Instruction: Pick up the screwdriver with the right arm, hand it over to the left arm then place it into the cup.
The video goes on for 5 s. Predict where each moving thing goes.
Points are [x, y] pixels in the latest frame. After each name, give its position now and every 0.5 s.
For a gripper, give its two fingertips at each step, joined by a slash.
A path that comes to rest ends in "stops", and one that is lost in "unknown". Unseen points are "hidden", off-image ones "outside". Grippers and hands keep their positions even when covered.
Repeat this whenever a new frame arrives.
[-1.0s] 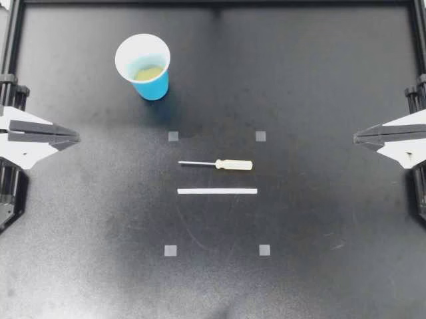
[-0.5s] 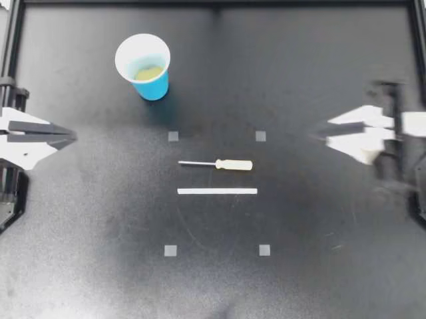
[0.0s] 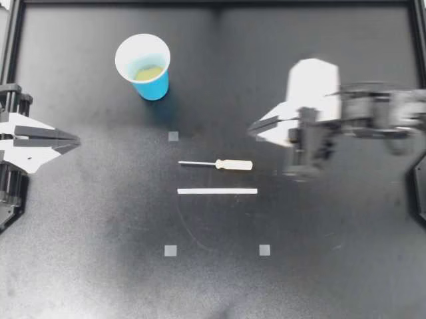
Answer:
yellow-handled screwdriver: [216, 164] [216, 164] [216, 164] [216, 164] [216, 164] [215, 160] [198, 149] [184, 146] [165, 145] [163, 146] [160, 142]
robot's left gripper: [70, 139]/[70, 144] [70, 139]/[70, 145] [70, 140]/[70, 146] [70, 141]/[70, 146] [70, 140]/[70, 146] [81, 134]/[79, 158] [100, 112]/[99, 164] [138, 112]/[139, 163] [150, 121]/[150, 160] [150, 139]/[150, 143] [149, 140]/[149, 144]
robot's right gripper: [253, 132]/[254, 130] [220, 166]/[224, 131] [222, 175]/[226, 147] [221, 176]/[224, 149] [223, 168]/[224, 158] [221, 165]/[222, 160] [214, 155]/[214, 149] [195, 152]/[195, 146] [176, 154]/[177, 147] [174, 154]/[175, 147] [173, 168]/[177, 124]

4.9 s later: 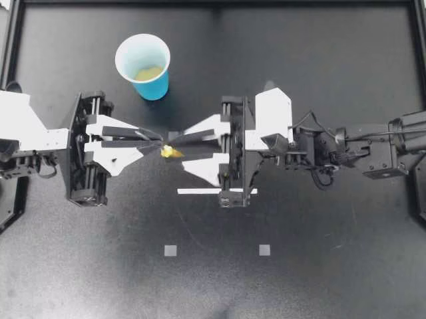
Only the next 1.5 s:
yellow-handled screwdriver: [162, 147] [150, 113] [133, 60] [141, 65]
robot's left gripper: [150, 140]/[150, 144] [135, 90]/[136, 94] [120, 38]/[122, 41] [132, 33]/[142, 44]
robot's right gripper: [174, 162]/[176, 134] [200, 155]/[205, 108] [213, 153]/[218, 105] [214, 152]/[218, 105]

